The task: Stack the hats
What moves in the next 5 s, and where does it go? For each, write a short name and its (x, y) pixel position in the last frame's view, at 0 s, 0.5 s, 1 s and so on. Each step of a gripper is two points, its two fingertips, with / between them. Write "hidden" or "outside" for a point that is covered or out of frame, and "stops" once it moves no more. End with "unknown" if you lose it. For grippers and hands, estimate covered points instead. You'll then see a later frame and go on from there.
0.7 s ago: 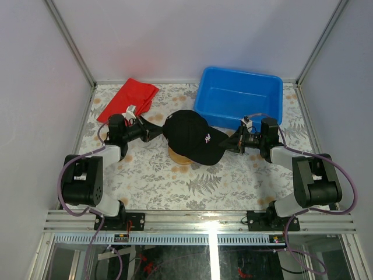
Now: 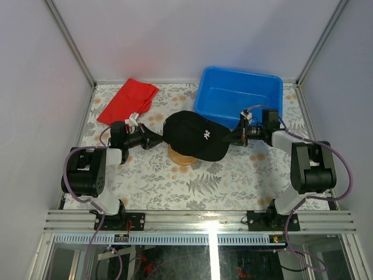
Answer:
blue plastic bin: (239, 97) (239, 97) (239, 97) (239, 97) (239, 96) (240, 92) (240, 89) stops
robot's left gripper: (165, 137)/(165, 137) (166, 138)/(166, 138) (165, 138)/(165, 138) (163, 133)/(163, 129) (158, 128)/(159, 121) (144, 125)/(148, 114) (123, 116)/(134, 103) (114, 156)/(131, 149) (110, 160)/(128, 153) (109, 148)/(129, 146) (112, 152)/(131, 150)
robot's right gripper: (223, 142)/(223, 142) (225, 141)/(225, 142) (232, 136)/(233, 139) (234, 137)/(236, 140) (240, 126)/(243, 129) (246, 110)/(249, 113) (248, 107)/(264, 115) (247, 116)/(263, 124) (241, 123)/(255, 130) (250, 133)/(268, 136) (261, 151)/(281, 153)

